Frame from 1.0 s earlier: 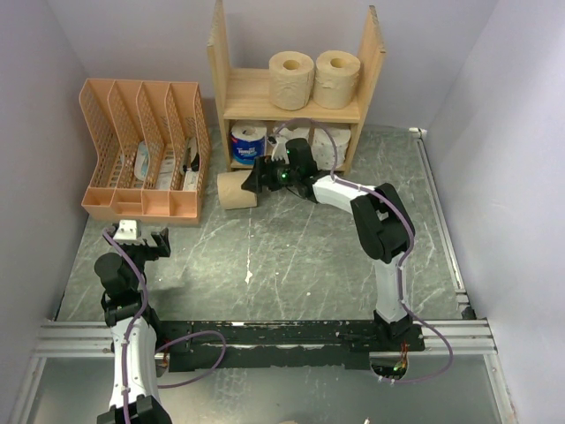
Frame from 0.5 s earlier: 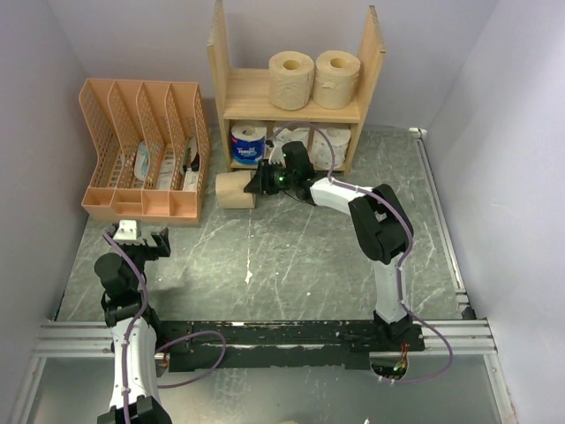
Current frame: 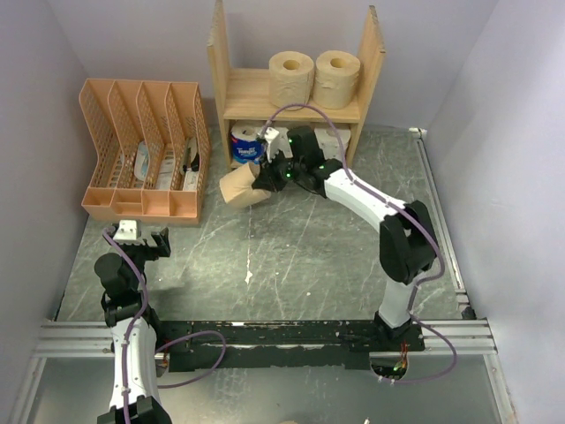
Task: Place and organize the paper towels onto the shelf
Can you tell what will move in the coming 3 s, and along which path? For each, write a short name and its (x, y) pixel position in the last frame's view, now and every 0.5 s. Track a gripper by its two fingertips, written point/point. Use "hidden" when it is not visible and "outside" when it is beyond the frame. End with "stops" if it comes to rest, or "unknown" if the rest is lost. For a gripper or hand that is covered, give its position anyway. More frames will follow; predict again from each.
brown paper towel roll: (244, 185) (245, 142) (245, 114) (243, 96) (247, 78) stops
robot's right gripper: (253, 183)/(254, 183) (248, 145)/(248, 145) (250, 126)/(250, 125) (246, 93)/(246, 93) (247, 90)/(247, 89) (244, 86)/(247, 53) (301, 95)/(327, 64)

